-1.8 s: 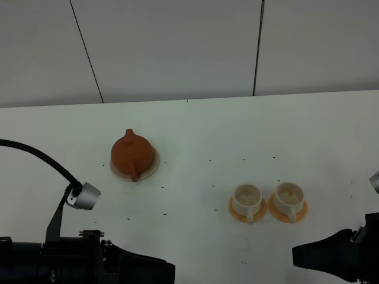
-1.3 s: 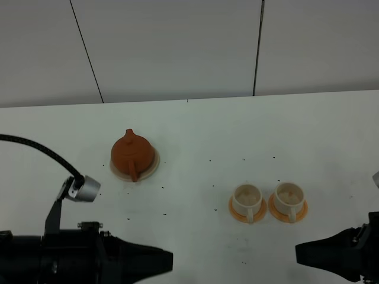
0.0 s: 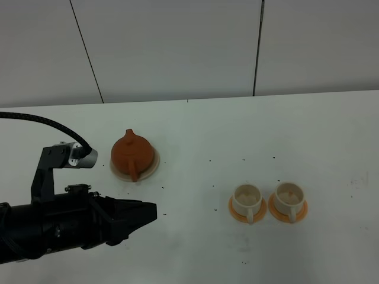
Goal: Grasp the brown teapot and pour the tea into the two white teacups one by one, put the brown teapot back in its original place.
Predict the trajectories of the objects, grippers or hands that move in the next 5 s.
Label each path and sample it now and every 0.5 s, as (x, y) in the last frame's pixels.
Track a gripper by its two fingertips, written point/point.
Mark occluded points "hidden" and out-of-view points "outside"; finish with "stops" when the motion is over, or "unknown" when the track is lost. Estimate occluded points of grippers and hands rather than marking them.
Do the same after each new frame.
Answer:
left gripper: (144, 208)/(156, 211) (140, 207)/(153, 210) (138, 207)/(151, 211) (133, 197)/(147, 201) (127, 182)/(143, 185) (125, 179)/(142, 179) (115, 179)/(135, 180) (119, 177)/(138, 177) (122, 172)/(141, 173) (116, 175)/(135, 175) (113, 180)/(132, 182)

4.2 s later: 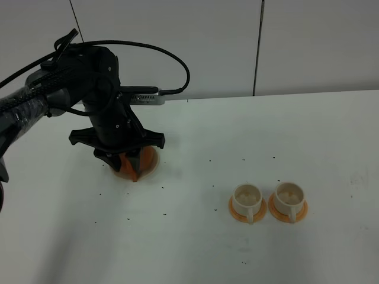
left gripper: (118, 171)/(137, 172) (115, 177)/(134, 178) (115, 180)/(133, 181) (118, 178)/(137, 179) (122, 176)/(140, 176) (127, 175)/(146, 175) (133, 178)/(150, 177) (131, 171)/(149, 170) (123, 171)/(141, 170) (123, 171)/(138, 171) (125, 171)/(135, 171)

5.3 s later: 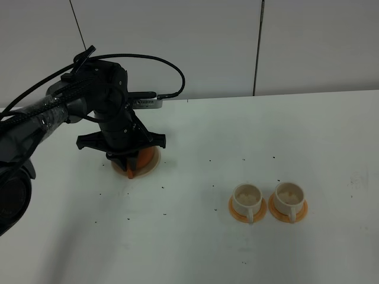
brown teapot: (134, 150) (136, 149) (137, 148) (134, 145) (139, 140) (166, 139) (199, 147) (218, 150) (247, 141) (267, 146) (271, 149)
left gripper: (126, 170)/(133, 170) (126, 169)/(134, 168) (124, 166)/(131, 166) (120, 163)/(128, 163) (122, 155)/(129, 157) (141, 151)/(147, 153) (170, 154)/(175, 156) (188, 150)/(191, 154) (219, 137)/(220, 142) (239, 139)/(239, 144) (243, 138)/(242, 143)

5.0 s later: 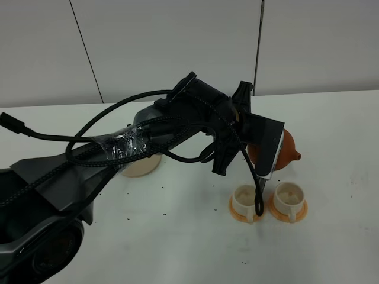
brown teapot: (271, 149) (270, 154) (270, 156) (272, 158) (275, 157) (274, 156) (277, 156) (275, 155) (275, 154) (276, 153) (278, 153)
left gripper: (243, 138)/(242, 143) (244, 140)/(242, 145) (247, 139)/(244, 143) (251, 136)/(248, 140) (257, 134)/(253, 137) (260, 131)/(255, 134) (264, 130)/(259, 133) (263, 130)/(259, 133) (264, 129)/(259, 131) (264, 128)/(260, 130) (267, 127)/(263, 130)

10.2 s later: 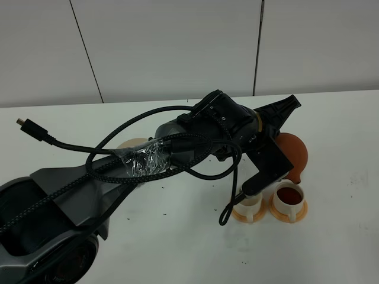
brown teapot: (284, 156) (288, 154) (279, 151) (269, 150) (264, 154) (256, 154) (253, 156) (251, 155) (248, 152) (248, 154) (249, 157)
left gripper: (271, 130)/(266, 133) (269, 131)/(265, 135) (257, 133)/(254, 137) (243, 135)/(241, 140) (237, 141)/(236, 146) (229, 142)/(227, 147) (226, 144)/(224, 149) (224, 145)/(223, 150) stops

